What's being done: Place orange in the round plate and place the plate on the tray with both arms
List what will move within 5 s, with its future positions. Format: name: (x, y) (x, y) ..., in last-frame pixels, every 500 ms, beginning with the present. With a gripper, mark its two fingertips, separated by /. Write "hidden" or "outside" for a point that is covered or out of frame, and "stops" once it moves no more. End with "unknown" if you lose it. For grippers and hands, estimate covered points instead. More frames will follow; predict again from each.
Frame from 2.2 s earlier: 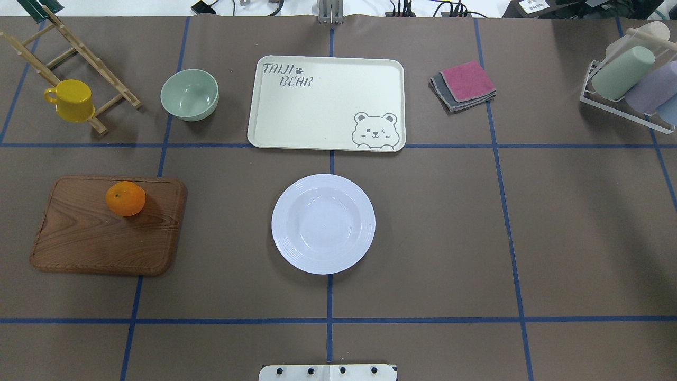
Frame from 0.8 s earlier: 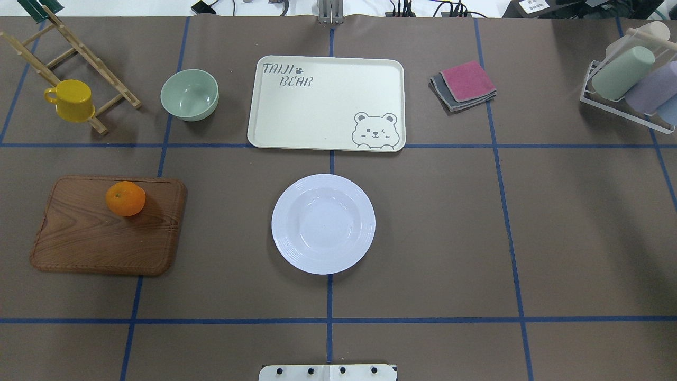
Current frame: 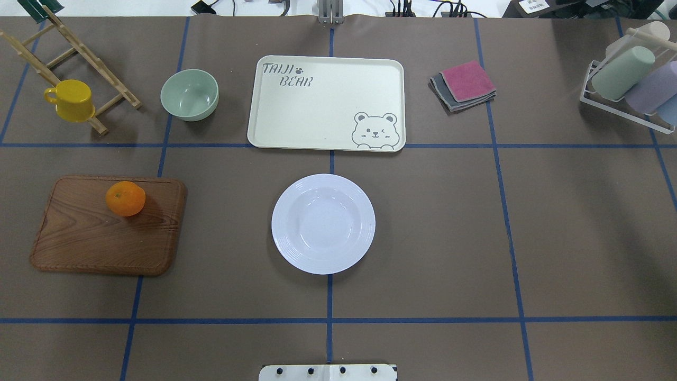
orange: (126, 199) (126, 199) (126, 199) (126, 199) (126, 199) (126, 199) (126, 199) (127, 199) (132, 199) (152, 191) (255, 192)
robot's left gripper: outside outside outside (1, 146)/(30, 167) (60, 177)/(92, 197) (83, 186)/(115, 206) (94, 186)/(125, 205) (104, 190)/(134, 209) (112, 196)/(143, 214) (153, 184)/(181, 194) (243, 195)/(275, 200)
robot's right gripper: outside outside outside (670, 157)/outside (662, 163)/outside (658, 166)/outside (655, 165)/outside (652, 160)/(676, 140) stops

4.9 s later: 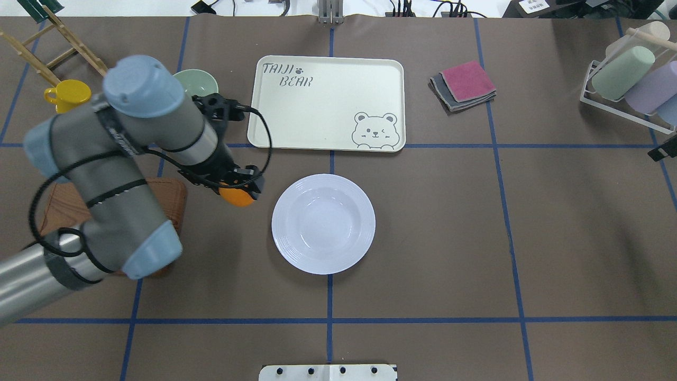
orange: (239, 188) (320, 206) (329, 214) (326, 220) stops
robot's left gripper: (221, 188)/(253, 193) (306, 207)/(339, 211) (311, 215)/(343, 220) (308, 222)/(341, 228) (304, 212)/(344, 218) (254, 185)/(295, 190) (219, 169)/(259, 177) (207, 165)/(247, 174) (195, 161)/(234, 171) stops
robot's right gripper: (650, 157)/(676, 137) (650, 157)/(676, 138) (649, 156)/(676, 137) (649, 156)/(676, 137) (639, 154)/(668, 139) (583, 150)/(612, 148) (508, 142)/(534, 153) (449, 139)/(470, 162) (396, 181)/(408, 209) (376, 213)/(384, 238) (365, 215)/(373, 239)

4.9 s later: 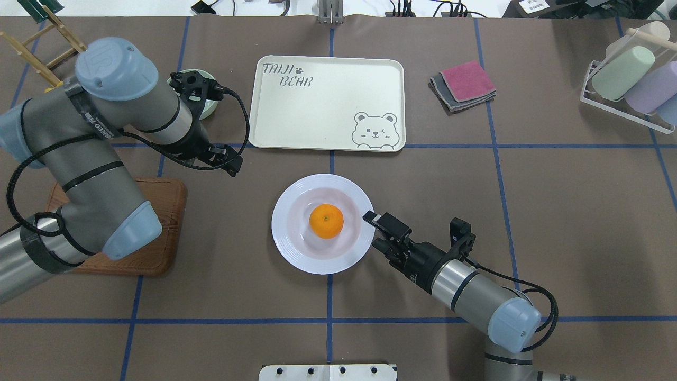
orange: (326, 221) (326, 221) (326, 221) (325, 216) (320, 196) (314, 154) (328, 96) (319, 72) (323, 81) (325, 87) (326, 88)
round white plate: (324, 223) (323, 223) (323, 223) (322, 220) (318, 208) (311, 170) (319, 109) (311, 82) (314, 90) (318, 97) (319, 99)
robot's left gripper: (194, 162)/(233, 172) (194, 162)/(233, 172) (194, 162)/(233, 172) (194, 163)/(233, 172) (194, 162)/(233, 172) (191, 155)/(230, 164) (142, 122)/(181, 131) (28, 99)/(66, 117) outside/(20, 117) outside outside
robot's right gripper: (365, 215)/(374, 239) (364, 216)/(373, 240) (361, 216)/(369, 239) (356, 217)/(363, 237) (355, 217)/(355, 218) (349, 181)/(349, 183) (357, 124)/(357, 126) (340, 94)/(340, 95) (341, 104)/(341, 105) (354, 102)/(360, 121) (385, 126)/(406, 146)

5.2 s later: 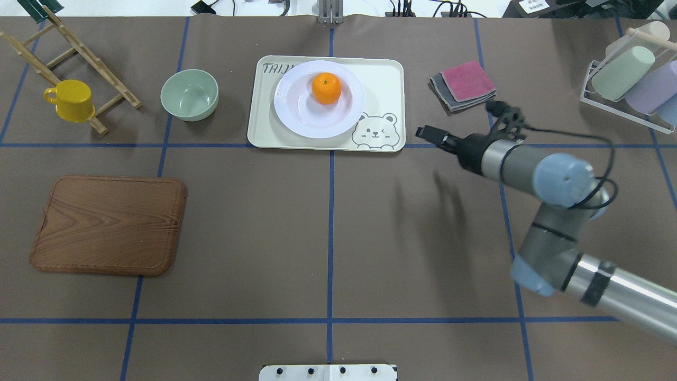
robot's right gripper: (418, 129)/(443, 144) (556, 94)/(586, 93) (664, 100)/outside outside outside outside outside outside outside stops

